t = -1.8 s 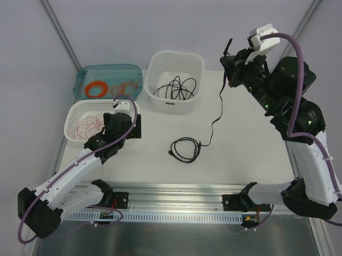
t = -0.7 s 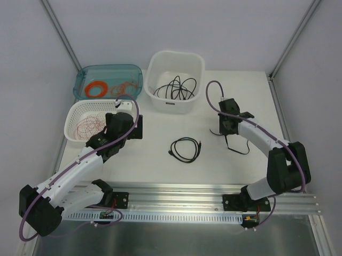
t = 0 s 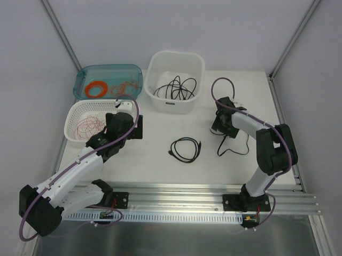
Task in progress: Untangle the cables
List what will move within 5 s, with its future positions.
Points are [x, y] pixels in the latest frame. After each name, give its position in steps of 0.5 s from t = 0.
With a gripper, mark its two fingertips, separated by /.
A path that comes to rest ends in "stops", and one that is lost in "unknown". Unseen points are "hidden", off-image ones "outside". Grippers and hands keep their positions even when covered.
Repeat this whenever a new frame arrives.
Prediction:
flat black cable: [231, 142] [231, 142] [227, 128] [216, 103] [203, 95] [198, 101] [198, 101] [198, 101] [199, 100] [201, 88] [197, 81]
robot's right gripper: [218, 130]/[230, 136] [224, 133]/[226, 134] [230, 127]/[230, 127] [214, 72]/[214, 72] [186, 58]/[186, 58] [184, 85]/[194, 83] [209, 106]/[217, 107] [199, 128]/[203, 128] [205, 128]/[205, 128] [218, 93]/[218, 93] [194, 47]/[194, 47]

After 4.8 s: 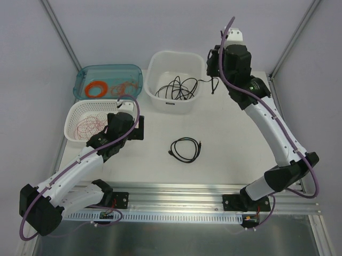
flat black cable: [201, 78] [190, 84] [183, 91] stops
coiled black USB cable: [185, 150] [185, 150] [185, 150] [185, 150] [185, 150] [186, 150] [187, 142] [188, 108] [187, 73] [180, 87] [178, 91]
robot's left gripper: [121, 127]/[141, 129] [120, 127]/[141, 129] [121, 127]/[141, 129] [128, 130]/[147, 134] [129, 130]/[148, 134] [129, 130]/[148, 134] [129, 130]/[148, 134] [129, 130]/[148, 134] [129, 130]/[148, 134] stops
robot's right gripper: [209, 61]/[209, 61] [178, 58]/[178, 58] [179, 80]/[193, 77] [198, 102]/[216, 101] [195, 145]/[211, 146] [195, 152]/[203, 153] [200, 151]/[200, 151] [204, 106]/[205, 106] [202, 69]/[202, 69] [189, 71]/[205, 75] [230, 81]/[250, 87]

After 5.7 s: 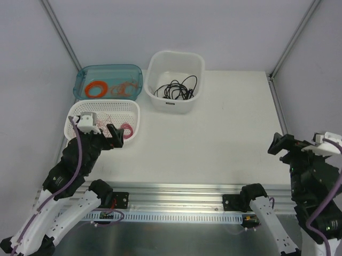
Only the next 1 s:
robot's left gripper: [101, 129]/[122, 128] [67, 150]/[88, 148] [69, 155]/[90, 152]
robot's right gripper: [278, 132]/[305, 140] [287, 151]/[314, 159] [277, 156]/[303, 162]

